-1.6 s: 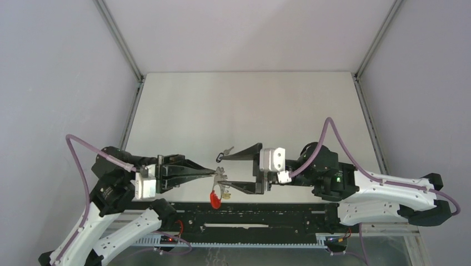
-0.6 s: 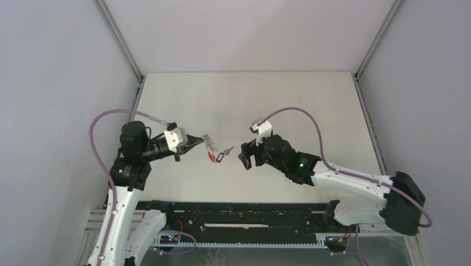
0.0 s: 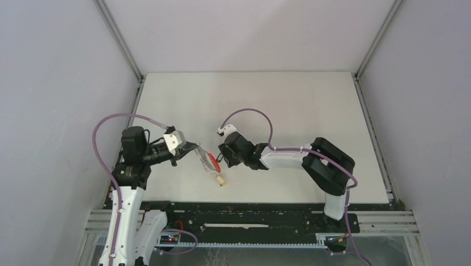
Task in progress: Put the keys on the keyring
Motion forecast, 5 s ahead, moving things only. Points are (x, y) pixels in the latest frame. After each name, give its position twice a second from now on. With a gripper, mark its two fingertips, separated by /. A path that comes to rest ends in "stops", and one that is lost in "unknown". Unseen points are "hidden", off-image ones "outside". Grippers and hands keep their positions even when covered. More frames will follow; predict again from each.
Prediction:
metal keyring holder with red handle: (208, 160) (208, 163) (207, 166) (204, 166) (202, 166) (204, 171) (207, 173) stops
key with black tag: (224, 154) (224, 154) (225, 153) (231, 152) (235, 155) (237, 156) (238, 157) (238, 156) (238, 156) (238, 156) (242, 159)
key with yellow tag: (220, 179) (220, 178) (215, 178) (205, 176) (204, 172) (207, 177) stops
robot's left gripper: (197, 146)/(197, 146) (198, 151)/(198, 151) (199, 153)/(199, 153) (200, 155)/(200, 155) (202, 160)/(202, 160) (202, 162)/(202, 162) stops
robot's right gripper: (226, 158)/(234, 153) (222, 153)/(227, 150) (226, 150)/(226, 150) (234, 152)/(234, 152) (239, 156)/(239, 156) (238, 157)/(241, 155) (237, 157)/(246, 152) (239, 159)/(246, 155) (240, 158)/(244, 156) (241, 157)/(241, 157) (243, 160)/(243, 160)

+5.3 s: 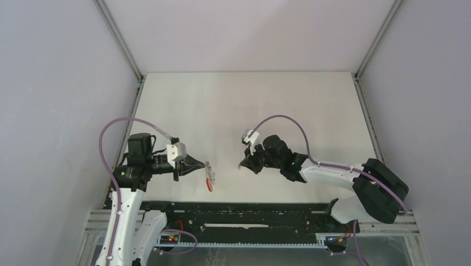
robot's right gripper: (241, 163)/(241, 163) (247, 170)/(247, 170) (246, 170)/(248, 168) (242, 167)/(256, 156) (248, 165)/(265, 156) (247, 155)/(261, 151) (244, 168)/(252, 163) (245, 170)/(250, 167) (247, 167)/(247, 167) (246, 168)/(246, 168) (241, 163)/(241, 163)

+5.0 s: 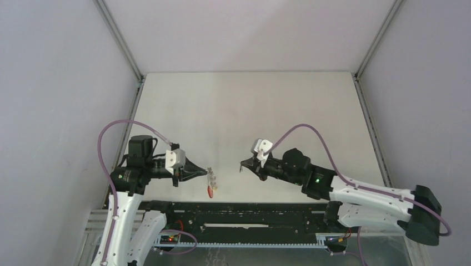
metal keyring holder with red handle: (211, 182) (213, 194) (216, 196) (217, 194) (218, 193) (220, 194) stops
key with black tag: (241, 167) (236, 180) (231, 182) (228, 184) (226, 184) stops
key with yellow tag: (215, 186) (219, 203) (221, 201) (222, 198) (223, 198) (224, 201) (227, 197) (226, 198) stops
robot's left gripper: (207, 172)/(207, 172) (210, 182)/(210, 182) (212, 184)/(212, 184) (213, 185)/(213, 185) (215, 181)/(215, 181) (216, 181)/(216, 181) (219, 181)/(219, 181) stops
robot's right gripper: (241, 163)/(241, 163) (235, 179)/(235, 179) (229, 182)/(229, 182) (228, 185)/(228, 185) (225, 185)/(225, 185) (226, 179)/(226, 179) (225, 180)/(225, 180) (225, 180)/(225, 180) stops

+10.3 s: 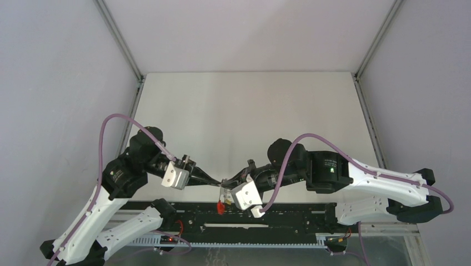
metal keyring holder with red handle: (223, 197) (222, 198) (222, 198) (222, 198) (223, 197) (222, 196) (220, 194) (218, 190) (219, 188) (223, 194) (216, 189)
robot's left gripper: (220, 185)/(220, 185) (220, 186)/(220, 186) (220, 187)/(220, 187) (220, 186)/(220, 186) (220, 186)/(220, 186) (220, 184)/(220, 184) (220, 181)/(220, 181) (220, 179)/(220, 179) (220, 176)/(220, 176) stops
robot's right gripper: (222, 186)/(222, 186) (221, 187)/(221, 187) (220, 186)/(220, 186) (219, 184)/(219, 184) (216, 182)/(216, 182) (217, 181)/(217, 181) (216, 176)/(216, 176) (216, 173)/(216, 173) (217, 171)/(217, 171) (219, 169)/(219, 166) (223, 160)/(223, 156)

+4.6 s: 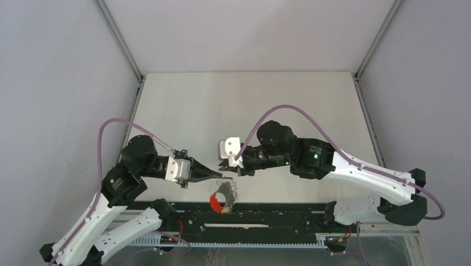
metal keyring holder with red handle: (224, 196) (213, 186) (213, 186) (213, 187) (213, 187) (212, 187) (214, 185) (218, 177) (216, 173) (219, 176) (222, 180)
key with yellow tag: (226, 209) (224, 202) (224, 202) (224, 202) (224, 202) (224, 203) (226, 202) (229, 194) (230, 184) (234, 187) (239, 191)
robot's left gripper: (223, 176)/(223, 176) (220, 163)/(220, 163) (189, 144)/(196, 153) (184, 145)/(190, 153) (185, 148)/(191, 156) (184, 144)/(190, 152) (184, 144)/(189, 152) (184, 147)/(189, 156) (187, 153)/(190, 165) (195, 148)/(197, 164) (200, 158)/(201, 173)
robot's right gripper: (220, 168)/(220, 166) (226, 153)/(227, 149) (217, 179)/(224, 160) (209, 183)/(216, 165) (209, 181)/(215, 168) (211, 185)/(218, 171) (212, 180)/(213, 177) (217, 172)/(219, 168) (214, 167)/(216, 163) (217, 170)/(216, 165) (222, 175)/(220, 170)

